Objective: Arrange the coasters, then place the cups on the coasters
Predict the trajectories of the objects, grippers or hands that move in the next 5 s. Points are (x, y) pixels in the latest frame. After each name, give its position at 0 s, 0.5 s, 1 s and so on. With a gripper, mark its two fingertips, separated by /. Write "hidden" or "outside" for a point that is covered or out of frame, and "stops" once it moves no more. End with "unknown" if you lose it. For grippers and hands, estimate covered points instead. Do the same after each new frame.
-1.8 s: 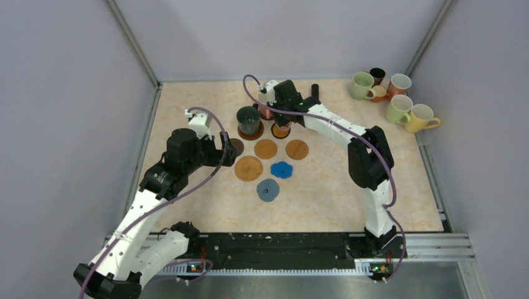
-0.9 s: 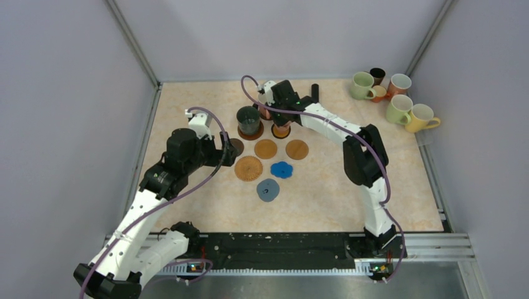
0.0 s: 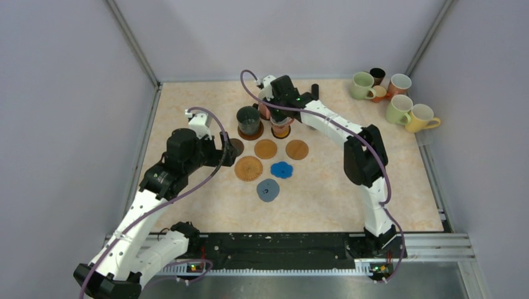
wide pale green mug: (363, 86) (363, 86) (363, 86) hidden hidden (363, 86) (363, 86) (364, 90) (365, 95) (361, 105) (319, 127)
robot's right gripper: (272, 117)/(275, 116) (276, 112)/(280, 110) (287, 109)/(299, 104) (338, 87)/(357, 85) (343, 81)/(356, 79) (348, 82)/(359, 80) (352, 85)/(356, 84) (354, 85)/(355, 85) (357, 81)/(358, 81) (352, 102)/(353, 101) (309, 124)/(310, 123)

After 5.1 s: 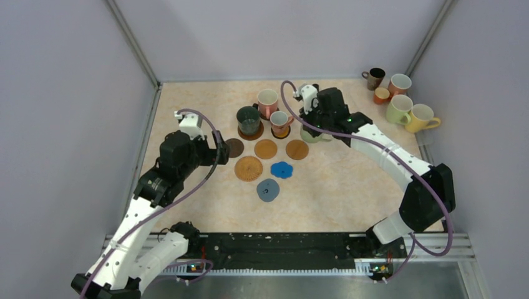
wide pale green mug: (313, 129) (300, 140) stops
robot's right gripper: (305, 126)/(306, 126) (292, 141)/(293, 141) (291, 145)/(291, 144) stops

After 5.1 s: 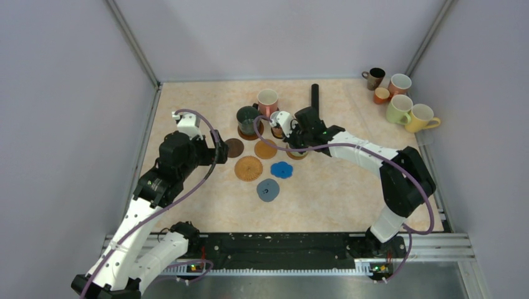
robot's right gripper: (291, 145)/(291, 145) (291, 146)/(291, 145) (290, 144)/(290, 144) (289, 144)/(290, 143) (289, 144)/(290, 143) (290, 146)/(290, 145) (285, 146)/(295, 131) (339, 97)/(359, 92) (381, 101)/(392, 100) (380, 104)/(391, 103) (380, 105)/(391, 105)

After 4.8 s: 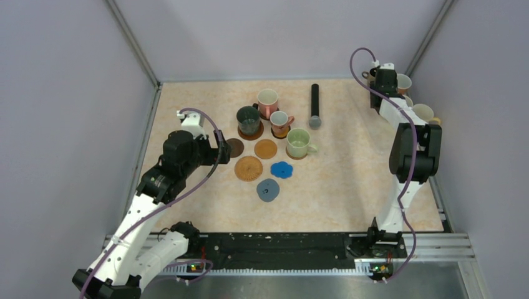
slim lime green mug: (399, 109) (399, 109) (399, 109) (399, 109) (398, 109) (393, 108) hidden (340, 104) (314, 125) (279, 153) (268, 164)
robot's left gripper: (207, 146)/(231, 146) (207, 146)/(231, 147) (208, 147)/(232, 147) (208, 147)/(232, 147) (208, 147)/(232, 147) (208, 147)/(232, 147) (207, 147)/(232, 147) (206, 146)/(230, 146) (197, 145)/(222, 142) (213, 148)/(234, 146) (251, 157)/(263, 159)
robot's right gripper: (380, 103)/(391, 102) (384, 105)/(395, 105) (385, 105)/(397, 105) (384, 105)/(395, 105) (385, 104)/(394, 104) (384, 105)/(385, 105) (376, 96)/(377, 96) (344, 98)/(345, 98) (297, 118)/(298, 118) (270, 159)/(271, 158) (269, 175)/(268, 174)

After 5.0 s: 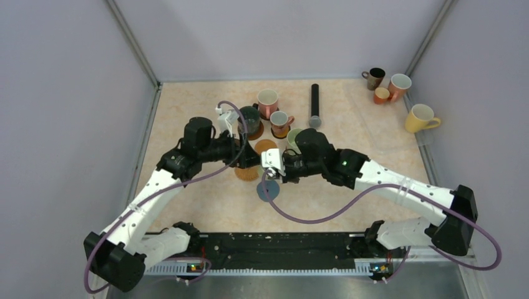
slim lime green mug: (267, 164) (258, 166) (253, 165) (248, 165) (228, 147) (224, 138) (228, 138) stops
robot's left gripper: (252, 158)/(264, 160) (252, 159)/(260, 161) (252, 163)/(252, 163) (238, 162)/(238, 163) (207, 144)/(208, 144) (211, 138)/(212, 137) (215, 136)/(215, 136) (217, 137)/(217, 137) (217, 138)/(217, 138) (211, 138)/(225, 132) (203, 123)/(225, 113)
robot's right gripper: (268, 176)/(268, 174) (262, 179)/(262, 177) (254, 178)/(254, 176) (261, 179)/(272, 152) (286, 167)/(309, 152) (299, 164)/(323, 155) (304, 163)/(329, 156) (304, 163)/(329, 156) (304, 164)/(329, 157) (303, 165)/(328, 157) (296, 168)/(322, 160)

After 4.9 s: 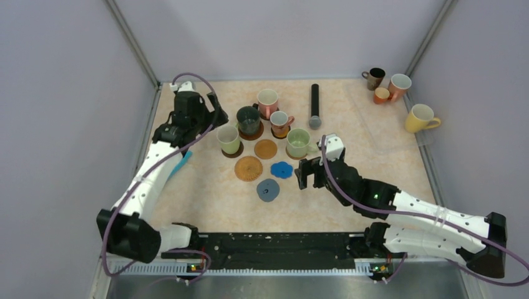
yellow mug: (421, 118) (421, 118) (421, 118) (421, 118) (421, 118) (421, 118) (421, 118) (420, 118) (417, 120) (412, 122) (408, 118)
robot's left gripper: (204, 125)/(225, 115) (212, 135)/(234, 133) (213, 152)/(235, 154) (209, 154)/(232, 156) (208, 154)/(231, 156) (207, 154)/(231, 156) (206, 154)/(231, 156) (206, 154)/(231, 156) (206, 154)/(230, 156) (205, 154)/(230, 155) (200, 153)/(225, 154)
robot's right gripper: (296, 169)/(321, 160) (300, 153)/(327, 148) (313, 122)/(340, 121) (350, 92)/(367, 93) (394, 96)/(408, 100) (400, 107)/(414, 111) (404, 109)/(418, 114) (403, 108)/(416, 114) (401, 109)/(412, 113) (404, 116)/(404, 116) (397, 115)/(398, 115)

